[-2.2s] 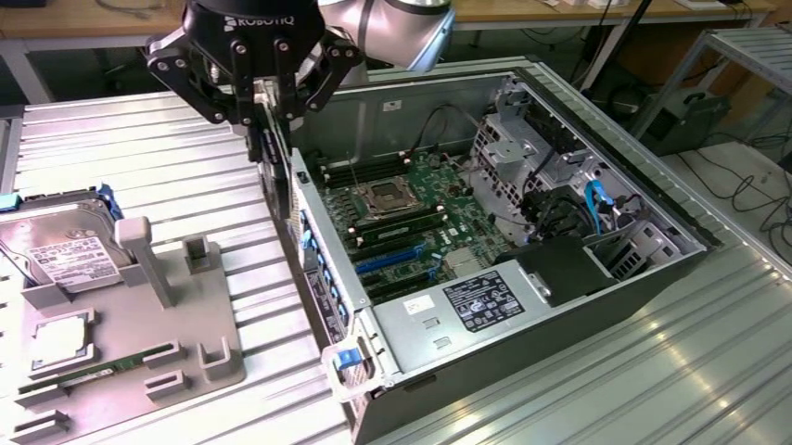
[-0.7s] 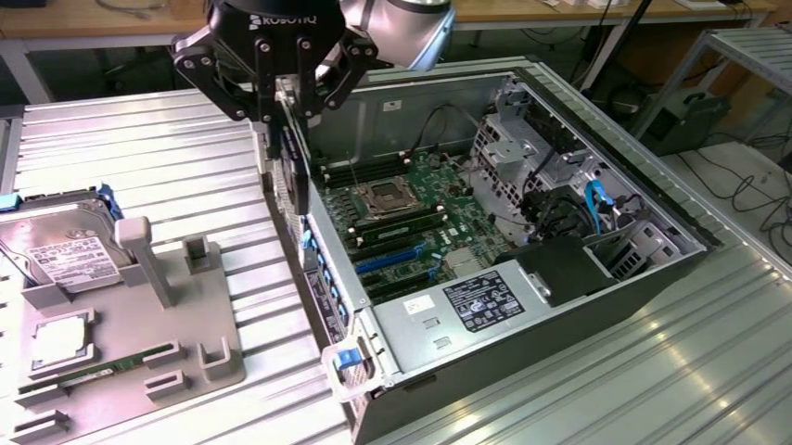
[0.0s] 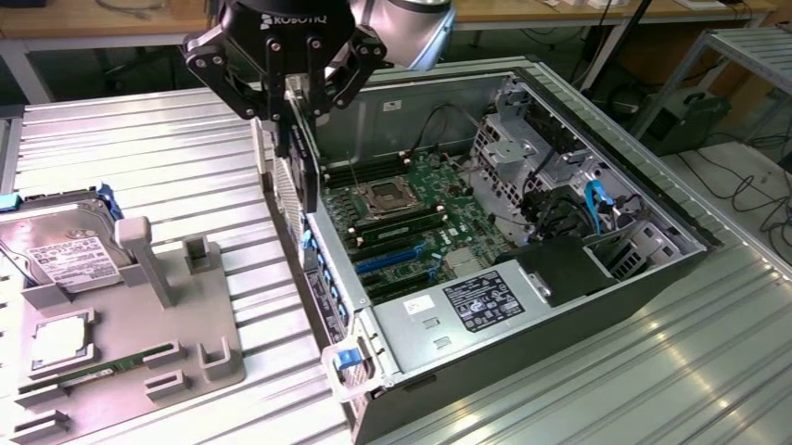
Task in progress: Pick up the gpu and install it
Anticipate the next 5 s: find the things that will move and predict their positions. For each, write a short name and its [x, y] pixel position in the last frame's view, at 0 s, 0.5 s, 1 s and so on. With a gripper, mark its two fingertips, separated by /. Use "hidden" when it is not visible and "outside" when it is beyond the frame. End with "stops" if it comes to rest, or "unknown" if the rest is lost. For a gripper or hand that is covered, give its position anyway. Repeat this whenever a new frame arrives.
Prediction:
graphics card with black fan: [303, 152] [309, 151] [316, 150] [323, 149] [329, 148] [331, 148] [332, 148] [332, 148] [333, 148] stops
gripper: [307, 147]/[286, 150] [314, 145]/[293, 149] [319, 144]/[299, 148] [326, 143]/[306, 146] [331, 142]/[311, 145] [333, 142]/[313, 145] [333, 142]/[313, 145] [333, 142]/[313, 145] [334, 142]/[314, 145] stops

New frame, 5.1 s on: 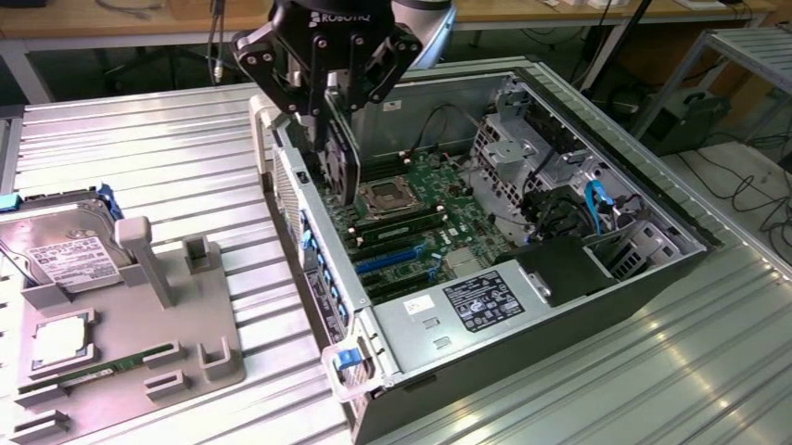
graphics card with black fan: [339, 146] [341, 146] [344, 146] [346, 145] [349, 144] [353, 143] [355, 143] [359, 142] [364, 141] [369, 139] [375, 138]
gripper: [340, 141]/[321, 144] [343, 140]/[323, 143] [345, 140]/[326, 143] [348, 139]/[328, 143] [351, 139]/[331, 142] [354, 138]/[335, 141] [356, 138]/[337, 141] [359, 137]/[340, 141] [361, 137]/[343, 140] [365, 136]/[346, 139] [371, 135]/[353, 138]

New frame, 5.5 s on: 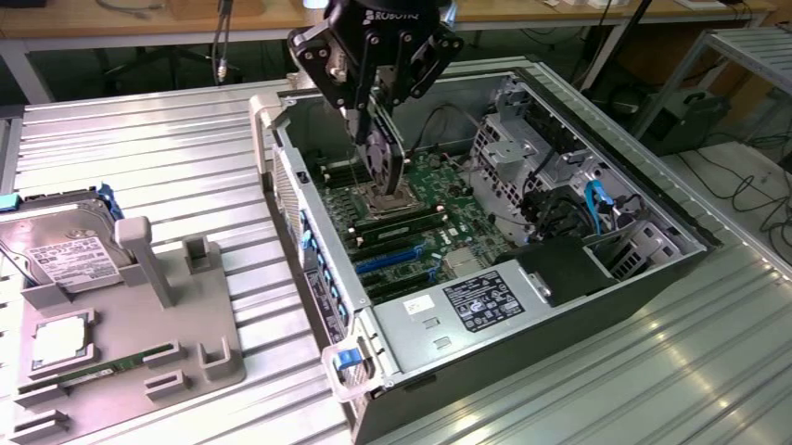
graphics card with black fan: [380, 137] [391, 135] [404, 132] [421, 129] [431, 126] [434, 125] [439, 124] [445, 122] [448, 122] [453, 121] [459, 120]
gripper: [379, 134]/[361, 137] [390, 131]/[372, 134] [407, 127]/[390, 130] [426, 124]/[409, 127] [433, 123]/[417, 126] [436, 123]/[420, 125] [440, 122]/[424, 125] [447, 121]/[431, 124] [451, 120]/[436, 123] [456, 119]/[441, 122] [464, 118]/[448, 121]

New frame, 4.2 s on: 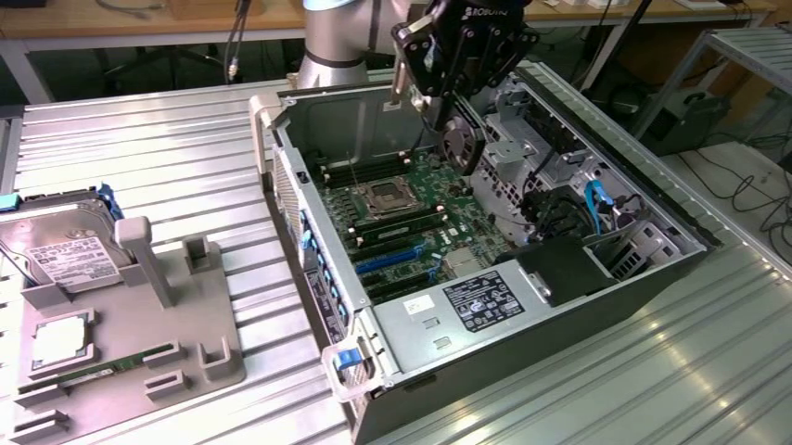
graphics card with black fan: [449, 121] [455, 120] [461, 119] [465, 117] [463, 116] [459, 114] [452, 111] stops
gripper: [453, 120]/[437, 123] [459, 119]/[444, 122] [467, 118]/[452, 120] [468, 118]/[454, 120] [468, 118]/[454, 120] [466, 117]/[453, 121] [463, 116]/[454, 123] stops

